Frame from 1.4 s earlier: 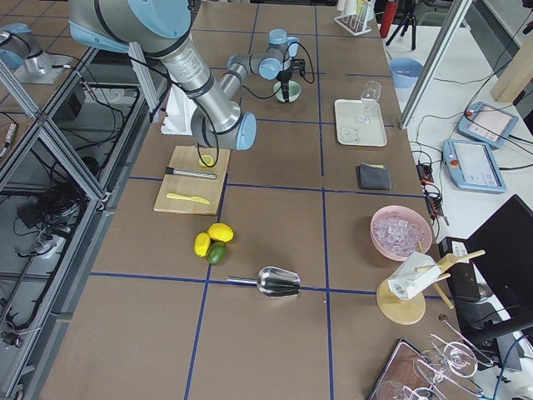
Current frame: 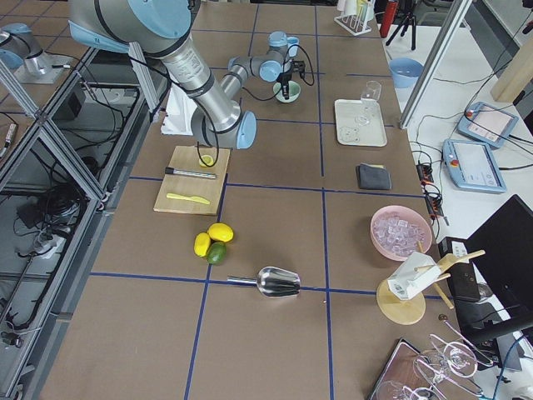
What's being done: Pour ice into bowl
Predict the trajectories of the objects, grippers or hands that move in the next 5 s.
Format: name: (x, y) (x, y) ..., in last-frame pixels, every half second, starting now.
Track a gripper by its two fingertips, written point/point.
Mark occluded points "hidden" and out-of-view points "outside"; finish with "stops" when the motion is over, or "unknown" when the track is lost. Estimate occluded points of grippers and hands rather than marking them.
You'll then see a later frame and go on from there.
pale green bowl: (287, 91) (292, 81) (297, 101) (303, 139) (294, 181) (287, 203) (286, 211) stops
robot's right gripper: (287, 98)/(287, 98) (289, 84)/(289, 85) (299, 102)/(299, 102) (308, 148)/(308, 149) (296, 192)/(296, 193) (287, 223)/(288, 224) (288, 224)/(289, 226) (295, 217)/(299, 235) (307, 244)/(314, 271) (299, 262)/(302, 292) (293, 264)/(294, 294)

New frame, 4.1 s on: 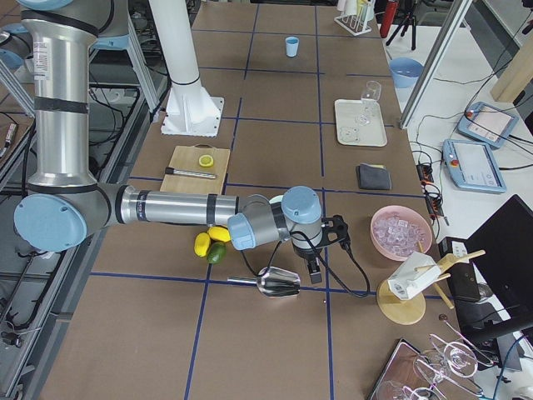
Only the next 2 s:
robot's right gripper: (308, 250)/(315, 277) (296, 266)/(299, 296) (292, 261)/(294, 291) stops

